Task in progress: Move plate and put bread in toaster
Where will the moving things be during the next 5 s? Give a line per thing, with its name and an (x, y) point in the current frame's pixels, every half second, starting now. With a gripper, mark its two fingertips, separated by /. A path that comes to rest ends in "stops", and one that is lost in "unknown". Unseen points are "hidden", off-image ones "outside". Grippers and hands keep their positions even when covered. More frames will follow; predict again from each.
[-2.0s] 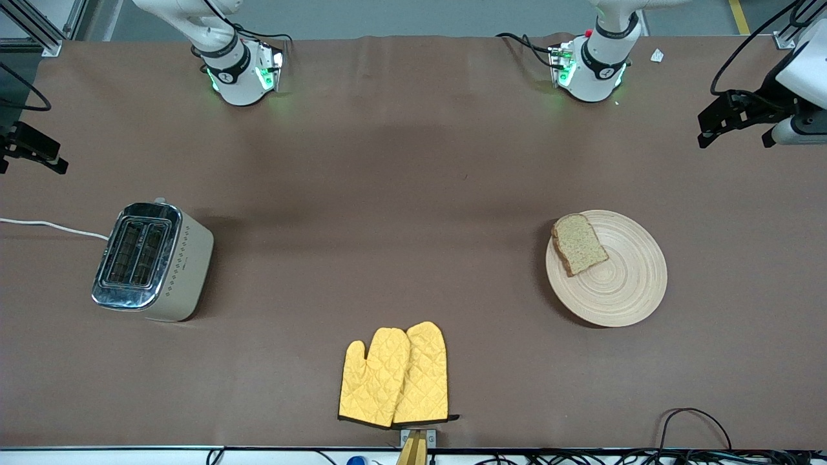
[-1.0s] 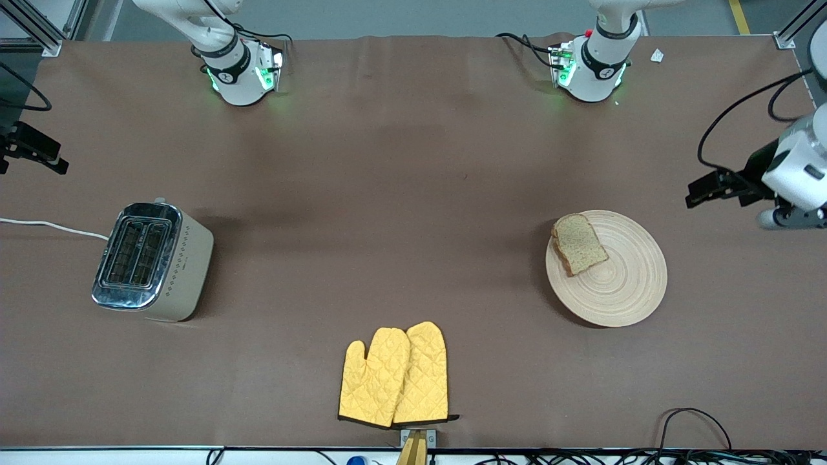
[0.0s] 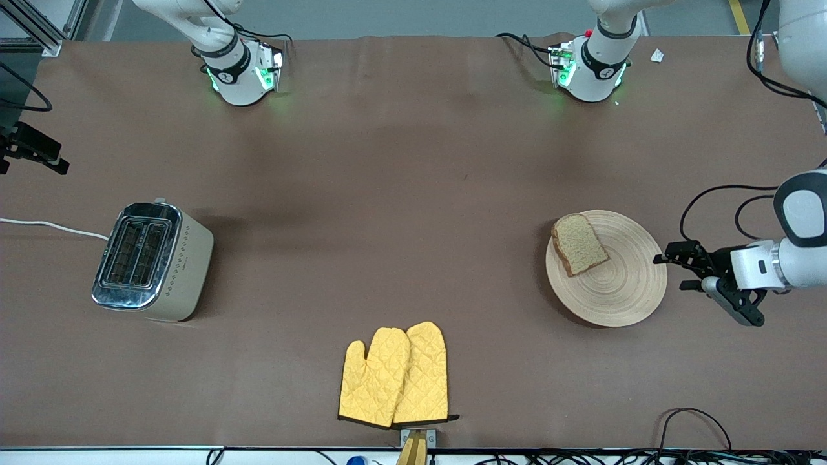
slice of bread: (579, 244) (579, 244) (579, 244) (579, 244) (579, 244) (579, 244) (576, 244) (572, 245) (571, 246) (568, 247) (560, 249)
robot's left gripper: (655, 261)/(679, 285) (652, 290)/(670, 314) (641, 306)/(655, 325) (637, 306)/(647, 321) (639, 310)/(646, 320) (641, 309)/(646, 316) (644, 304)/(646, 308) (645, 298)/(648, 301) (646, 296)/(648, 299) (642, 298)/(644, 301) (635, 300)/(637, 302)

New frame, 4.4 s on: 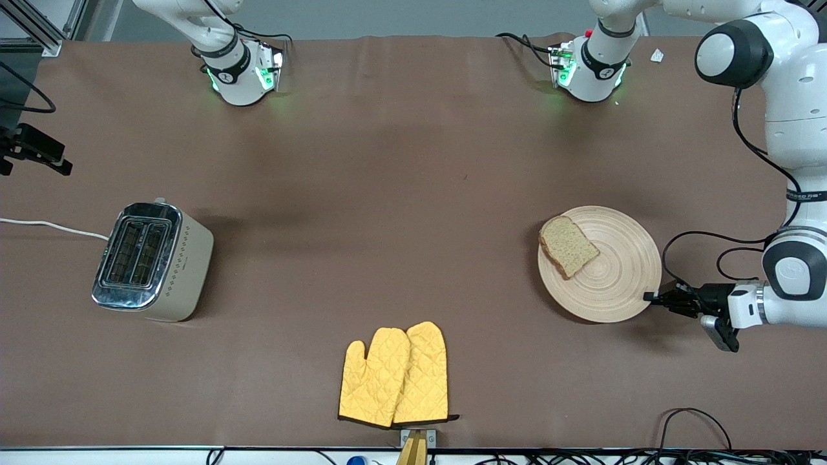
round wooden plate: (600, 264) (593, 266) (586, 269) (579, 271) (558, 270) (518, 289) (485, 288) (463, 273) (441, 260) (422, 256) (409, 254)
slice of bread: (569, 247) (561, 249) (554, 251) (547, 253) (526, 252) (484, 274) (449, 278) (428, 266) (406, 257) (387, 256) (374, 256)
robot's left gripper: (644, 297)/(646, 300) (636, 300)/(637, 302) (633, 304)/(634, 305) (626, 308)/(627, 310) (608, 309)/(608, 311) (572, 320)/(573, 322) (538, 315)/(539, 316) (518, 288)/(519, 289) (494, 271)/(495, 273) (476, 266)/(477, 267) (463, 257)/(464, 258)

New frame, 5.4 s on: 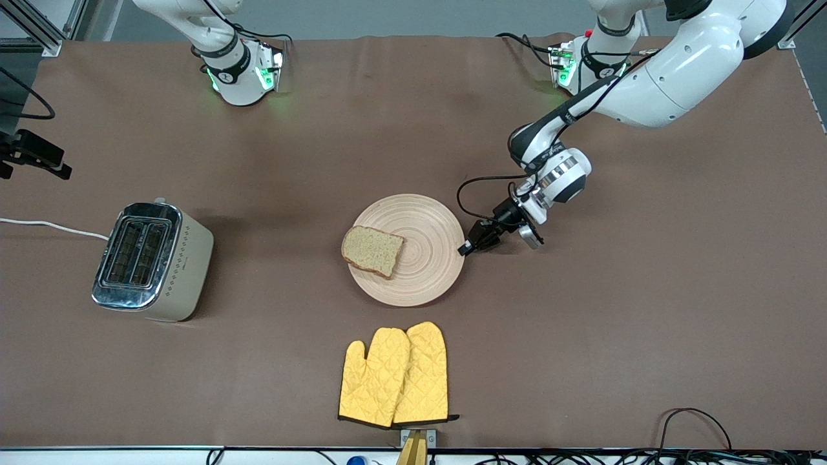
robot's left gripper: (460, 253)/(461, 254) (481, 263)/(492, 266) (510, 282)/(529, 281) (526, 292)/(547, 291) (545, 302)/(569, 306) (540, 300)/(565, 305) (536, 296)/(561, 303) (538, 298)/(565, 306) (547, 308)/(573, 315) (548, 320)/(569, 326) (558, 324)/(575, 330)
robot's right gripper: (12, 174)/(67, 175) (24, 179)/(78, 179) (109, 196)/(150, 190) (214, 233)/(247, 227) (288, 247)/(318, 246) (325, 249)/(353, 250) (334, 248)/(355, 249) (338, 248)/(354, 249) (344, 248)/(351, 249) (348, 250)/(350, 250) (330, 247)/(332, 247)

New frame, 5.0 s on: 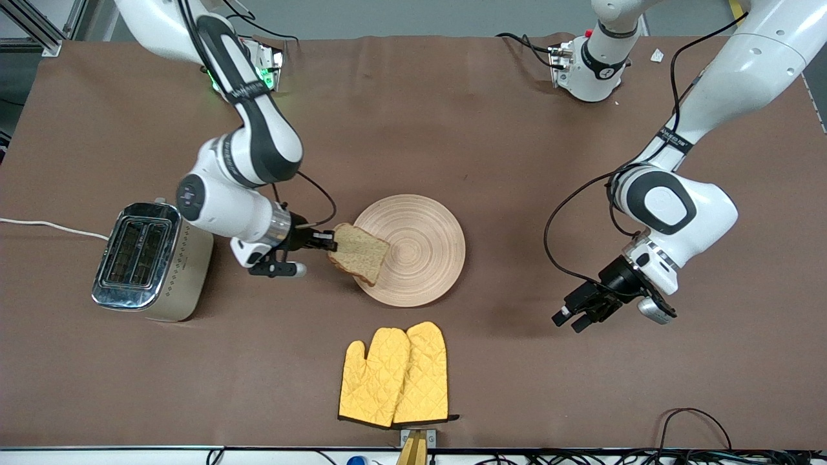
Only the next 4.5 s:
slice of bread: (359, 253) (285, 248) (212, 244) (138, 239) (125, 242) (123, 247) (131, 253) (134, 255) stops
robot's left gripper: (557, 324)/(575, 330) (575, 319)/(596, 326) (594, 319)/(619, 327) (627, 314)/(661, 324) (638, 289)/(680, 295) (665, 240)/(716, 247) (697, 196)/(755, 197) (688, 174)/(747, 176) (680, 156)/(738, 159) (682, 155)/(738, 157)
robot's right gripper: (331, 248)/(333, 247) (232, 248)/(235, 248) (144, 239)/(147, 239) (100, 232)/(104, 232) (85, 237)/(89, 237) (91, 240)/(94, 241) (109, 251)/(114, 251) (99, 258)/(134, 262) (48, 229)/(99, 237) (14, 196)/(66, 202)

